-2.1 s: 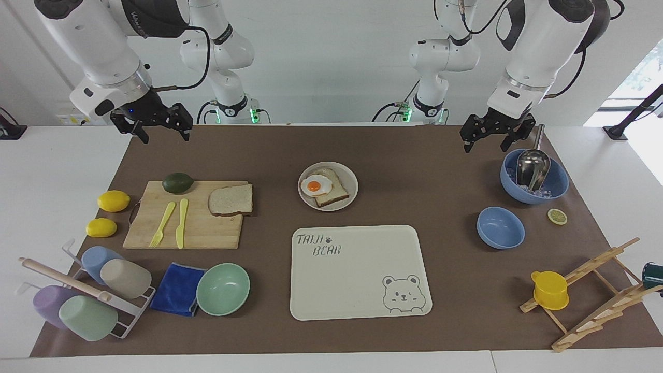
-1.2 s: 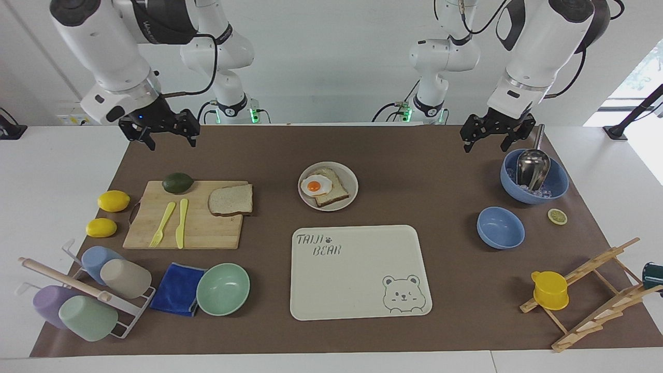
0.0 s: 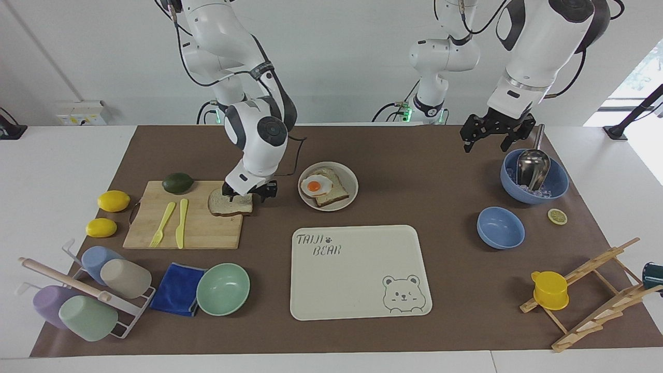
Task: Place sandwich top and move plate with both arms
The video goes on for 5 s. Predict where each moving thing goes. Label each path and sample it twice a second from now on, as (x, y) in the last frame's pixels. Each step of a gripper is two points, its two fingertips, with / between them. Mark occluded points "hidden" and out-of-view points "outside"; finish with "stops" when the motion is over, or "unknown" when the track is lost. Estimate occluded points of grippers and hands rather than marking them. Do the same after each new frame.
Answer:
plain bread slice: (230, 200) (230, 200) (230, 200) (230, 200) (234, 199) (272, 189) (312, 182) (316, 182) stops
robot's right gripper: (232, 199)/(260, 200) (235, 201)/(261, 202) (235, 201)/(258, 202) (235, 202)/(253, 202) (244, 200)/(248, 200) (286, 179)/(289, 179) (327, 175)/(329, 175) (330, 178)/(332, 178) (333, 179)/(335, 179) (322, 181)/(341, 180) (287, 186)/(317, 186)

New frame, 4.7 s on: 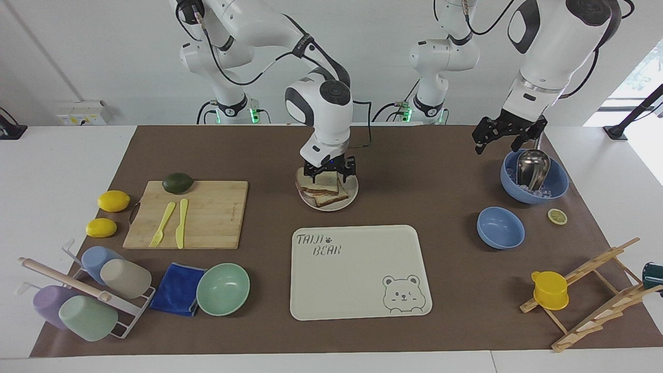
plain bread slice: (317, 180) (317, 180) (317, 180) (317, 180) (317, 180) (317, 180) (317, 180) (317, 180) (320, 187) (332, 199) (342, 234)
round white plate: (328, 187) (328, 187) (328, 187) (328, 187) (328, 187) (328, 187) (328, 187) (328, 187) (332, 192) (346, 203) (356, 237)
bread slice with egg topping: (329, 188) (329, 188) (329, 188) (329, 188) (329, 188) (329, 188) (329, 188) (329, 188) (332, 194) (346, 208) (356, 242)
robot's left gripper: (480, 152)/(513, 149) (437, 163)/(467, 162) (382, 177)/(409, 179) (352, 186)/(377, 187) (347, 186)/(368, 187) (350, 187)/(364, 187) (350, 186)/(359, 186) (353, 187)/(355, 187) (358, 188)/(359, 188) (375, 195)/(376, 195) (387, 228)/(388, 228)
robot's right gripper: (315, 182)/(341, 182) (259, 182)/(291, 182) (198, 169)/(235, 167) (153, 144)/(193, 142) (154, 149)/(192, 147) (153, 140)/(189, 139) (145, 142)/(181, 141) (143, 142)/(179, 142) (144, 143)/(179, 142) (140, 141)/(177, 141) (138, 141)/(175, 141)

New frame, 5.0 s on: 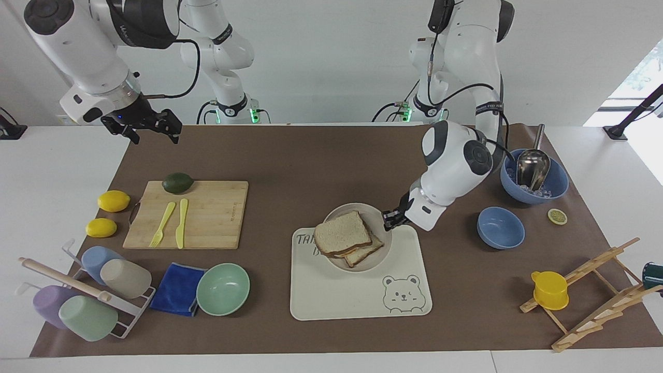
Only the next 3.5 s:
plain bread slice: (342, 234) (346, 256) (345, 259) stops
round white plate: (356, 237) (358, 260) (356, 264) stops
bread slice with egg topping: (356, 242) (359, 265) (357, 269) stops
robot's left gripper: (387, 228)/(388, 228) (391, 252)/(392, 251) (390, 257)/(391, 257) (384, 259)/(393, 259) (395, 258)/(421, 256) (444, 226)/(475, 224) (473, 194)/(505, 190) (480, 153)/(514, 150)

